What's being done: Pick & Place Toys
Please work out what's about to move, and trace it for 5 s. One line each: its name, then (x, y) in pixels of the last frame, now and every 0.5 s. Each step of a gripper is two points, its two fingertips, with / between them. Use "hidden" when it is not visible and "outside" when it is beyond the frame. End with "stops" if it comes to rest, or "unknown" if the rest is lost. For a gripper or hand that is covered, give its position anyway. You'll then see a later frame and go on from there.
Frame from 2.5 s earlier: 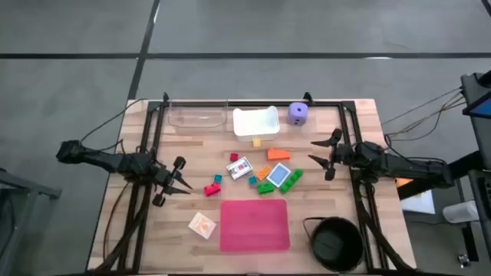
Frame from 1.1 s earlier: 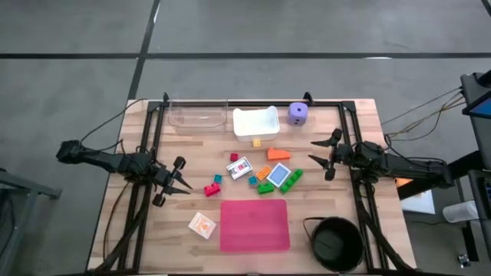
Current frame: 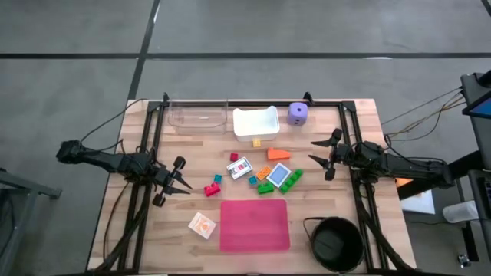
robot's left gripper: (192, 190)/(190, 194) (193, 183)/(191, 188) (193, 182)/(191, 187) (194, 177)/(193, 182) (196, 167)/(195, 171) (195, 152)/(196, 165) (192, 144)/(197, 159) stops
robot's right gripper: (308, 155)/(310, 144) (308, 155)/(310, 144) (308, 155)/(310, 144) (310, 154)/(311, 143) (305, 156)/(306, 146) (290, 157)/(294, 142) (280, 159)/(284, 143) (279, 161)/(282, 147) (282, 162)/(285, 147) (284, 159)/(285, 152) (286, 154)/(286, 153)

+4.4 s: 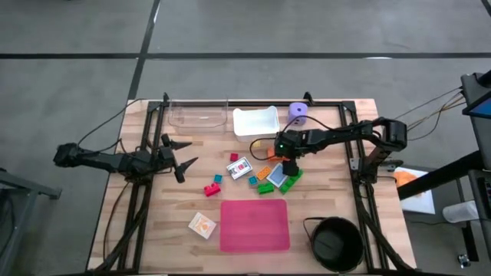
orange toy block: (278, 154) (278, 161) (274, 156) (261, 136) (262, 123) (261, 125) stops
robot's right gripper: (284, 161)/(285, 151) (286, 155)/(286, 154) (278, 149)/(278, 148) (266, 127)/(267, 126) (268, 118)/(268, 117) (265, 117)/(268, 110) (257, 132)/(259, 121) (247, 146)/(246, 134) (267, 135)/(271, 124) (285, 124)/(291, 114) (292, 122)/(298, 112)

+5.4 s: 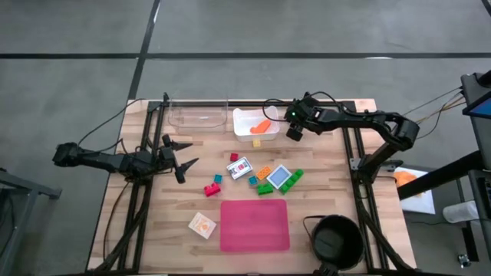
purple die: hidden hidden hidden hidden hidden hidden hidden hidden hidden (260, 123) (228, 115)
robot's right gripper: (294, 120)/(297, 114) (295, 122)/(295, 122) (290, 140)/(290, 140) (286, 132)/(287, 131) (286, 130)/(292, 114) (289, 124)/(293, 110) (288, 129)/(291, 119) (291, 134)/(292, 127) (290, 131)/(292, 127) (265, 124)/(266, 121) (232, 116)/(233, 113)

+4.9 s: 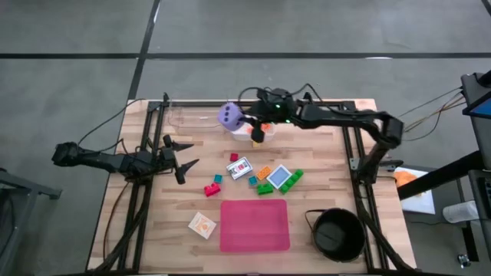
purple die: (231, 117) (215, 111) (210, 108) (206, 111) (203, 113) stops
robot's left gripper: (193, 145)/(199, 159) (193, 145)/(199, 159) (194, 145)/(199, 160) (194, 145)/(199, 159) (194, 146)/(199, 160) (197, 148)/(201, 163) (205, 160)/(209, 173) (208, 175)/(211, 189) (208, 182)/(211, 195) (208, 184)/(211, 194) (205, 182)/(206, 190)
robot's right gripper: (238, 118)/(239, 115) (220, 112)/(221, 108) (218, 115)/(220, 101) (207, 116)/(208, 100) (228, 123)/(229, 106) (259, 135)/(262, 118) (277, 141)/(282, 125) (279, 145)/(284, 130) stops

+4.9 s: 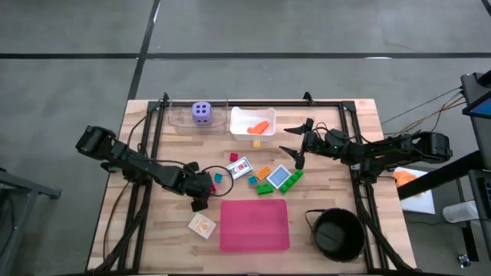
pink toy brick: (209, 188) (217, 169) (226, 151) (237, 130) (245, 126) (240, 125) (245, 121) stops
robot's left gripper: (204, 183)/(206, 190) (221, 169)/(223, 177) (227, 147)/(229, 155) (235, 127)/(238, 134) (241, 123)/(244, 129) (241, 119)/(247, 131) (248, 128)/(251, 141) (224, 156)/(224, 170) (218, 165)/(217, 179) (216, 168)/(216, 182) (219, 171)/(218, 184)

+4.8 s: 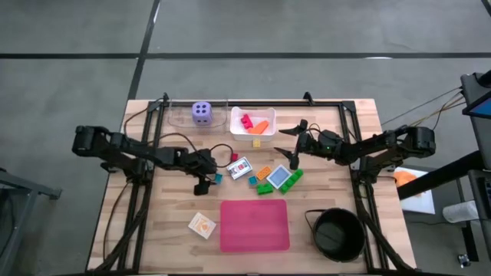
teal cube: (218, 178) (218, 178) (217, 176) (219, 169) (230, 154) (240, 139) (241, 134) stops
robot's left gripper: (217, 170)/(216, 184) (220, 171)/(218, 183) (219, 173)/(218, 179) (223, 166)/(223, 173) (233, 159)/(233, 166) (243, 138)/(244, 144) (248, 127)/(249, 132) (245, 120)/(250, 134) (252, 129)/(256, 144) (239, 143)/(240, 159) (230, 144)/(232, 160)

